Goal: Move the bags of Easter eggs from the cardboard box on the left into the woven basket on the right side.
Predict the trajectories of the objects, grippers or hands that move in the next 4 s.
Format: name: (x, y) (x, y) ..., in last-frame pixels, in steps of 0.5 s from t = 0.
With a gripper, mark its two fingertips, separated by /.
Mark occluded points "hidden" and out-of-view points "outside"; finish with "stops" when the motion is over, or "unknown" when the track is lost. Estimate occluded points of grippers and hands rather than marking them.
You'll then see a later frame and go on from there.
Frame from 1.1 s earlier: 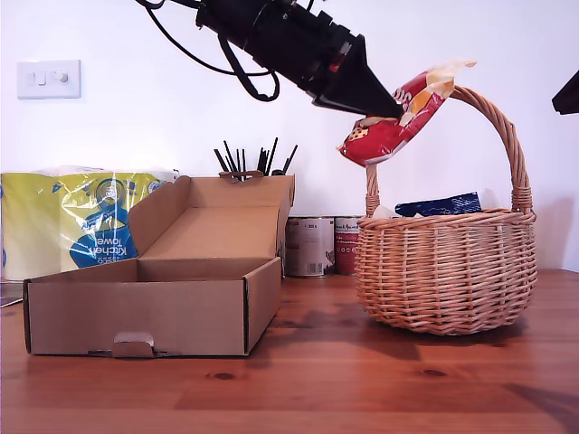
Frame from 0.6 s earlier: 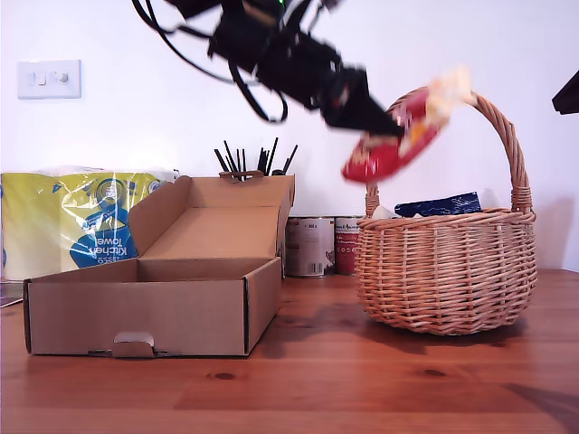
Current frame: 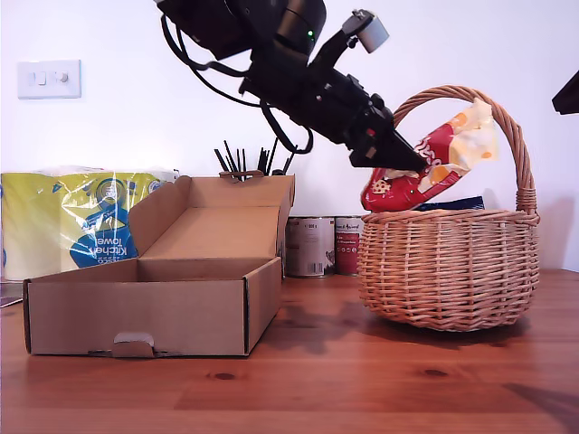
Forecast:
red and cream bag of Easter eggs: (432, 163) (442, 180) (442, 201) (442, 212) stops
left gripper: (422, 170)/(426, 165) (439, 184)/(443, 179) (435, 210)/(438, 204) (432, 224)/(427, 218) (388, 142)/(391, 138) (308, 182)/(312, 177) (173, 143)/(179, 138) (71, 59)/(78, 52) (27, 34)/(34, 25)

